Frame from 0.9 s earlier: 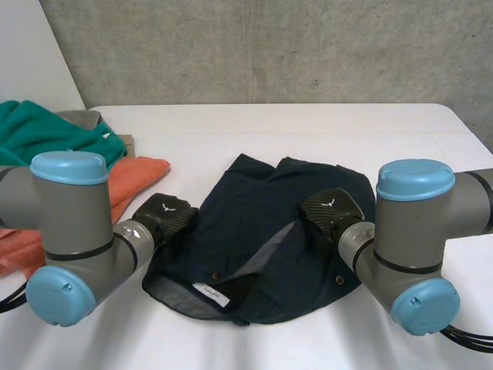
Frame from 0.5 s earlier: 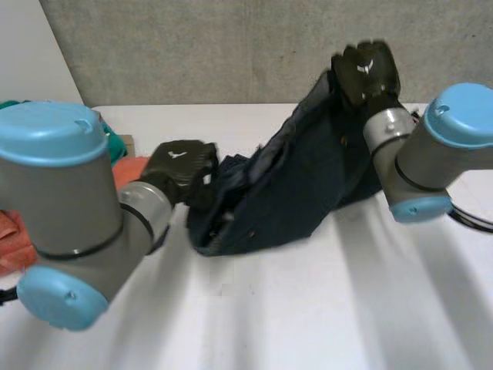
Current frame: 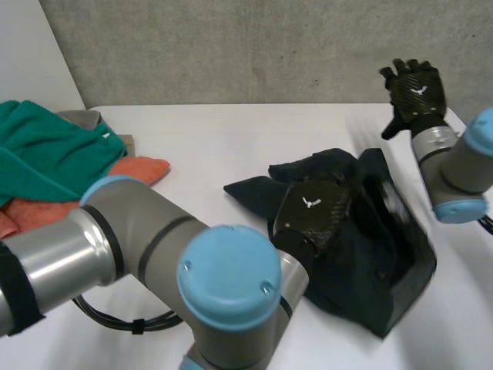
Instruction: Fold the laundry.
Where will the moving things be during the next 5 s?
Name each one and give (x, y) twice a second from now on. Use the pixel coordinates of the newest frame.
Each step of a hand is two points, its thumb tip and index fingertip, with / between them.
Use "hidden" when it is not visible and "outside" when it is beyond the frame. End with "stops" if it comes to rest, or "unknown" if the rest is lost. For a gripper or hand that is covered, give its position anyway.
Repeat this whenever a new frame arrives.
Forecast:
dark navy shorts: (343, 235) (343, 243) (329, 233) (315, 222) (305, 218) (308, 237) (310, 236) (312, 234) (307, 224) (300, 205) (296, 110)
left robot hand: (337, 237)/(352, 207) (216, 187)/(238, 134) (204, 186)/(223, 145) (192, 185)/(207, 155) (186, 191)/(200, 165) (202, 219)/(224, 173) (201, 230)/(220, 196) (200, 242)/(216, 219) (189, 232)/(205, 211) (177, 192)/(190, 173) outside
right robot hand: (385, 136)/(382, 72) (401, 210)/(378, 143) (403, 196)/(383, 146) (406, 182)/(389, 149) (403, 175)/(387, 153) (379, 193)/(357, 164) (389, 222)/(369, 195) (399, 251)/(380, 225) (411, 231)/(393, 208) (422, 181)/(403, 160) outside

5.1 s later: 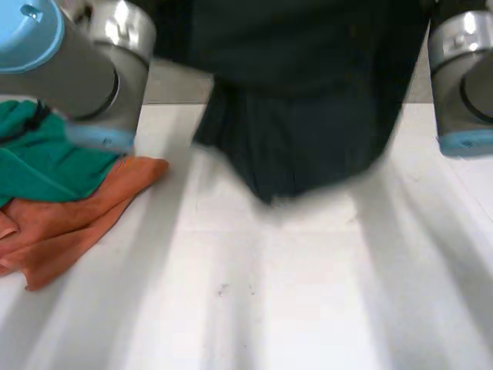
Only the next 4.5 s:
dark navy shorts: (297, 73) (254, 150) (260, 193) (263, 193) (271, 195) (272, 190) (277, 192) (268, 187) (263, 180) (258, 177)
left robot hand: outside (193, 151)/(194, 128) (165, 230)/(178, 204) (171, 234)/(185, 211) (172, 232)/(186, 212) (172, 190)/(182, 177) (165, 197)/(175, 182) (163, 171)/(173, 161) (169, 155)/(180, 148) (169, 170)/(180, 161)
right robot hand: outside (340, 156)/(331, 137) (357, 240)/(340, 217) (361, 241)/(344, 219) (379, 243)/(362, 210) (363, 263)/(347, 221) (369, 241)/(356, 216) (347, 265)/(335, 229) (331, 254)/(323, 221) (350, 227)/(342, 210)

